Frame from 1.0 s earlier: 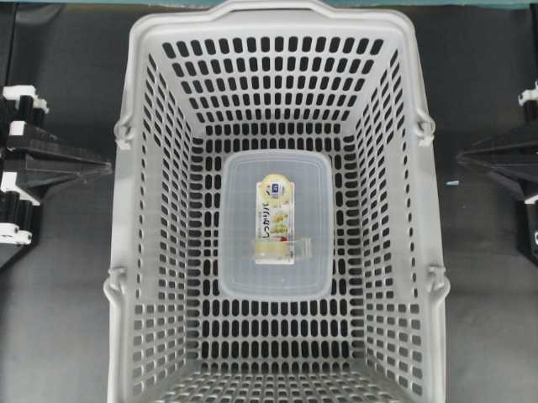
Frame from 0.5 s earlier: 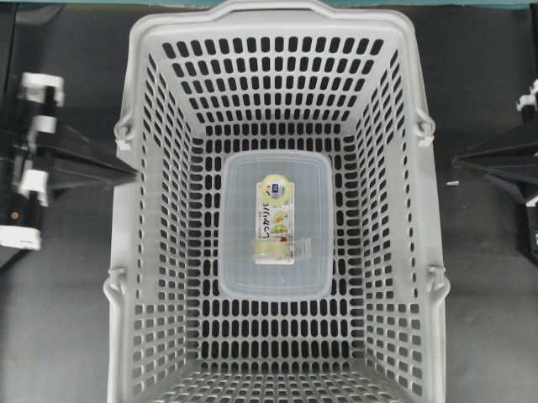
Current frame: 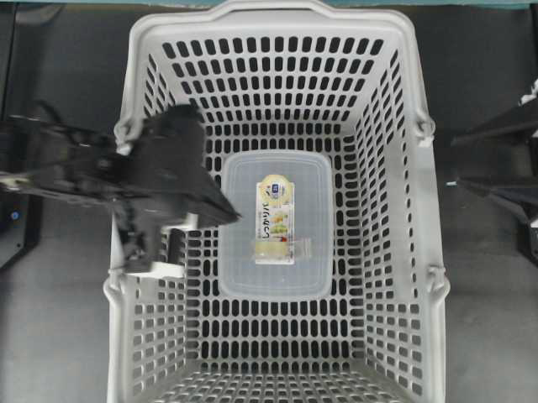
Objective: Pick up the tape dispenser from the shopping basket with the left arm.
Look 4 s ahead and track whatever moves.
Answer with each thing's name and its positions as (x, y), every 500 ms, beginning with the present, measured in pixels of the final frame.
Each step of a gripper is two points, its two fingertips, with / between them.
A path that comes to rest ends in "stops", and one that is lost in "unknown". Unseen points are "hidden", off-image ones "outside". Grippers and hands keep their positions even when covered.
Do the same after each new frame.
clear tape dispenser with yellowish tape: (282, 249) (282, 249) (283, 248) (289, 243) (290, 229) (290, 223) stops
left gripper: (240, 215)/(239, 219) (276, 203)/(272, 259) (277, 225)/(276, 265) (281, 234)/(280, 253) (280, 219)/(279, 239) (279, 213)/(278, 234) stops
right gripper: (451, 141)/(457, 182) (459, 132)/(464, 182) (461, 131)/(466, 182) (463, 132)/(470, 183) stops

